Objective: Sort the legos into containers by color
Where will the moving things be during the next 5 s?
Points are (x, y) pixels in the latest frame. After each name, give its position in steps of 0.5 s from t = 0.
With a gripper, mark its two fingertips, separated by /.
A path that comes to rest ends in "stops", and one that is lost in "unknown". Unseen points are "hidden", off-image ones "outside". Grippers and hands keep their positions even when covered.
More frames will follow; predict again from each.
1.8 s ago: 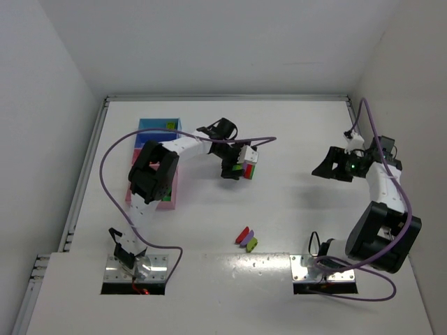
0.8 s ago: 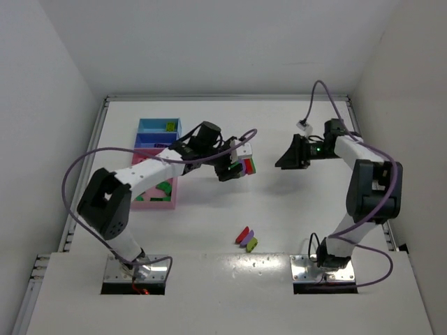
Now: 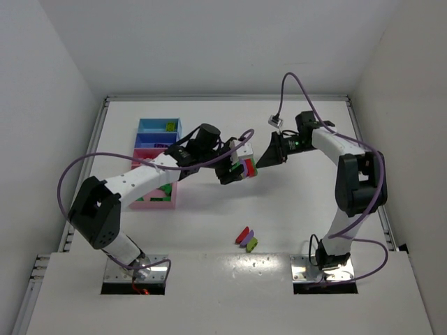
red lego brick: (249, 167) (247, 173) (247, 162) (249, 162) (250, 163) (251, 159) (260, 158) (259, 164) (260, 168) (257, 174) (253, 173)
flat green lego plate: (254, 167) (251, 172) (251, 162) (253, 162) (254, 162) (256, 158) (264, 156) (263, 161) (264, 165) (261, 171) (257, 170)
rounded purple lego brick: (244, 169) (243, 173) (242, 160) (243, 159) (244, 158) (245, 158) (233, 172) (231, 191) (232, 197) stops
small lime lego brick: hidden hidden (240, 162) (242, 162) (243, 162) (243, 161) hidden hidden hidden (230, 207) (230, 207)
small green lego brick: (236, 167) (237, 170) (238, 157) (239, 156) (240, 156) (240, 155) (227, 167) hidden hidden (224, 201) (224, 201)
robot's left gripper: (239, 162)/(243, 179) (240, 163)/(243, 180) (238, 152)/(244, 167) (241, 152)/(246, 166) (241, 152)/(246, 167) (241, 151)/(245, 166) (229, 165)/(234, 179) (226, 184)/(231, 197) (230, 187)/(233, 198) (242, 165)/(241, 174) (248, 167)/(246, 174)
robot's right gripper: (255, 166)/(256, 166) (253, 166)/(255, 168) (256, 164)/(255, 171) (255, 164)/(254, 168) (248, 164)/(247, 170) (252, 163)/(252, 166) (262, 162)/(262, 163) (262, 169)/(262, 169) (262, 173)/(262, 174) (258, 179)/(258, 178) (254, 177)/(253, 176)

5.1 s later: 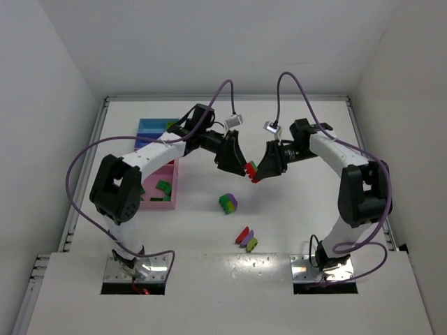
red lego brick: (251, 173) (251, 177) (251, 176) (251, 181) (249, 185) (216, 177) (151, 157) (151, 158) (154, 160) stops
flat green lego plate: (256, 170) (254, 173) (254, 173) (257, 175) (264, 169) (277, 162) (276, 163) (275, 163) (250, 154) (205, 158) (170, 179)
robot's left gripper: (248, 168)/(246, 174) (250, 172)/(249, 176) (250, 173)/(249, 176) (250, 176)/(249, 179) (248, 179)/(247, 183) (221, 167)/(225, 172) (148, 151)/(156, 153) (146, 151)/(154, 152) (138, 153)/(156, 153) (88, 126)/(111, 121) (99, 150)/(115, 144)
robot's right gripper: (253, 177)/(252, 176) (252, 181)/(251, 179) (252, 180)/(251, 178) (251, 177)/(251, 177) (259, 171)/(259, 170) (274, 163)/(274, 162) (274, 161)/(273, 161) (272, 165)/(274, 165) (249, 148)/(252, 146) (183, 160)/(185, 157) (164, 181)/(166, 177)

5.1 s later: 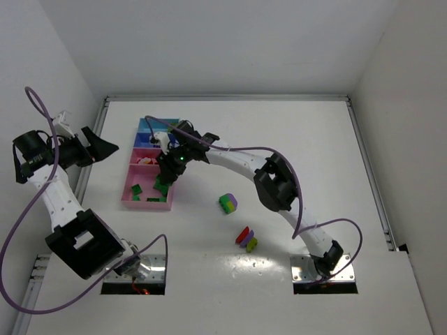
flat green lego plate: (162, 184) (157, 195) (155, 195) (155, 195) hidden hidden hidden hidden hidden hidden (155, 195)
rounded purple lego brick: (232, 200) (232, 200) (232, 200) (232, 200) hidden hidden hidden hidden hidden (237, 191) (239, 188)
robot's left gripper: (102, 151)/(117, 146) (108, 153)/(122, 151) (174, 167)/(183, 182) (216, 182)/(216, 199) (230, 189)/(240, 207) (223, 191)/(236, 208) (223, 195)/(234, 212) (226, 198)/(234, 211) (226, 189)/(233, 203) (230, 182)/(236, 196) (231, 180)/(238, 195)
robot's right gripper: (162, 183)/(166, 178) (157, 190)/(162, 181) (251, 119)/(266, 111) (286, 161)/(301, 157) (284, 162)/(297, 159) (286, 161)/(299, 159) (286, 162)/(298, 160) (287, 162)/(299, 160) (270, 171)/(276, 173) (244, 172)/(248, 172) (235, 180)/(240, 180)

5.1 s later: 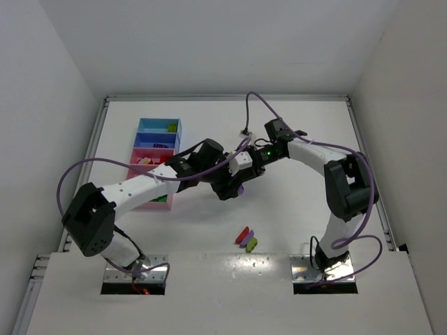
rounded purple lego brick: (240, 188) (240, 188) (234, 139) (185, 131) (162, 131) (157, 137) (165, 140) hidden hidden hidden (168, 144)
small lime lego brick: hidden hidden hidden hidden (137, 126) (136, 132) (144, 135) (168, 138) (186, 140) hidden hidden
small green lego brick: hidden hidden hidden hidden hidden hidden (145, 140) (165, 143) (182, 145) hidden hidden
robot's left gripper: (231, 181)/(238, 195) (229, 179)/(236, 193) (192, 171)/(203, 184) (141, 124)/(160, 128) (118, 127)/(137, 126) (118, 131)/(136, 130) (125, 134)/(142, 133) (154, 137)/(167, 136) (182, 148)/(193, 141) (188, 137)/(199, 128) (193, 136)/(202, 126)
robot's right gripper: (233, 182)/(238, 182) (236, 182)/(238, 182) (232, 135)/(234, 135) (181, 124)/(184, 123) (158, 133)/(162, 132) (157, 136)/(161, 133) (156, 137)/(167, 130) (188, 131)/(199, 124) (236, 150)/(250, 145) (211, 146)/(226, 146) (190, 139)/(206, 138)

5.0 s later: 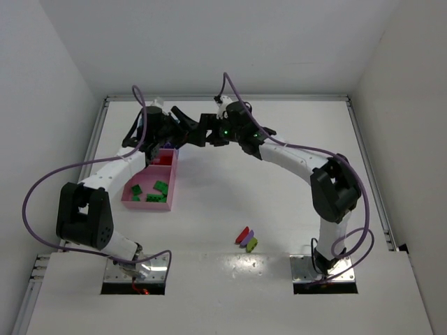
small lime lego brick: hidden hidden hidden hidden hidden hidden (191, 117) (188, 126) (209, 163) (220, 178) (225, 185)
small green lego brick: hidden hidden hidden hidden hidden hidden (188, 124) (182, 131) hidden hidden (219, 182)
robot's left gripper: (193, 136)/(203, 126) (195, 133)/(204, 123) (195, 133)/(202, 122) (195, 132)/(201, 120) (196, 132)/(201, 121) (193, 131)/(198, 119) (187, 125)/(192, 113) (179, 132)/(189, 123) (196, 162)/(210, 162) (218, 176)/(230, 184) (216, 180)/(230, 185)
robot's right gripper: (190, 140)/(206, 139) (192, 139)/(206, 137) (194, 133)/(207, 132) (195, 130)/(206, 129) (196, 130)/(202, 129) (195, 130)/(201, 129) (206, 123)/(212, 121) (231, 123)/(238, 122) (240, 132)/(247, 131) (254, 131)/(261, 130) (256, 130)/(263, 130)

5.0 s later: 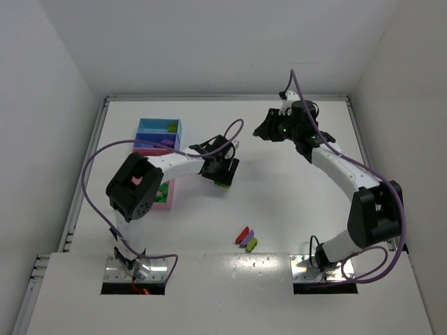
small green lego brick: (219, 182) (220, 182) hidden (220, 181) (220, 181) (220, 181) (220, 181) (212, 169) (195, 144) (164, 180) (142, 194)
robot's left gripper: (216, 180)/(230, 185) (215, 180)/(235, 187) (219, 174)/(234, 189) (216, 169)/(214, 190) (220, 170)/(214, 187) (222, 174)/(217, 188) (223, 177)/(219, 187) (224, 178)/(222, 183) (192, 142)/(195, 147) (160, 176)/(164, 179) (135, 180)/(145, 183)
robot's right gripper: (256, 131)/(263, 130) (256, 131)/(263, 131) (256, 132)/(262, 132) (255, 133)/(262, 133) (255, 133)/(261, 133) (257, 132)/(263, 132) (258, 133)/(264, 133) (259, 133)/(265, 133) (239, 147)/(244, 145) (194, 149)/(197, 144) (182, 160)/(185, 155)

